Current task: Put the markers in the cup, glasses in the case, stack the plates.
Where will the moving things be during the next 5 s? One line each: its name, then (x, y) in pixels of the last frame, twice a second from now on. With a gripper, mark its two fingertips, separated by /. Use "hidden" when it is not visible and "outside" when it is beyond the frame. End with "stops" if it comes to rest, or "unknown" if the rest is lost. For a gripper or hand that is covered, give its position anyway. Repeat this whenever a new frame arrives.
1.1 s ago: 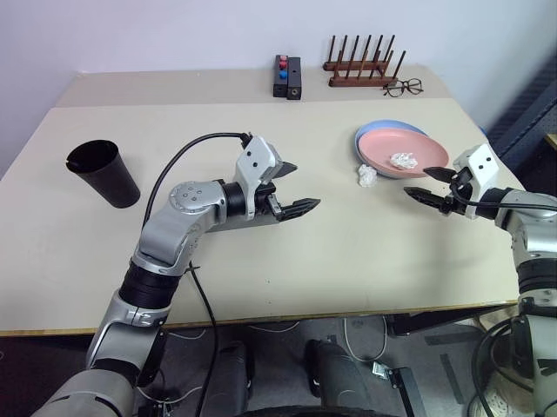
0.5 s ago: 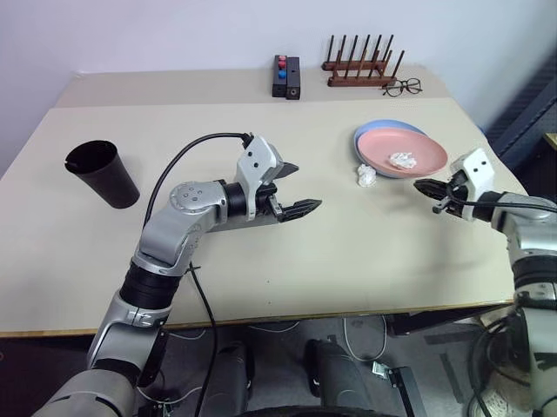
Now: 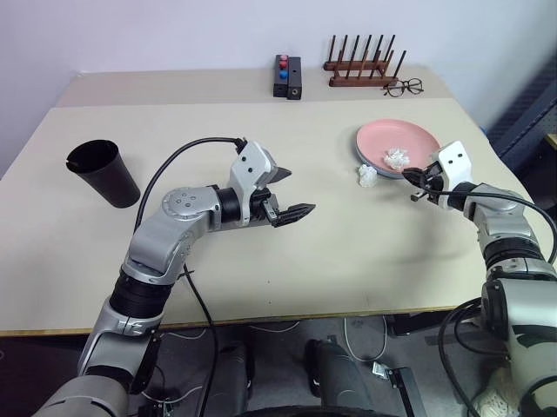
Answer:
crumpled white tissue: (367, 175) (367, 175) (367, 175) (366, 175) (363, 174) (359, 170) (368, 164) (376, 158) (381, 155) stops
left gripper: (292, 173)/(316, 205) (293, 172)/(317, 203) (289, 170)/(315, 201) (285, 169)/(310, 200) (281, 171)/(307, 201) (278, 172)/(305, 202) (264, 169)/(292, 197) (249, 167)/(279, 192) (229, 176)/(258, 200) (188, 210)/(218, 237) (173, 199)/(207, 222)
right gripper: (404, 170)/(401, 173) (390, 168)/(381, 176) (377, 171)/(356, 186) (372, 177)/(354, 190) (370, 177)/(358, 185) (366, 174)/(359, 178) (377, 166)/(364, 177) (387, 159)/(369, 175) (414, 181)/(394, 202) (484, 223)/(458, 242) (488, 226)/(460, 242)

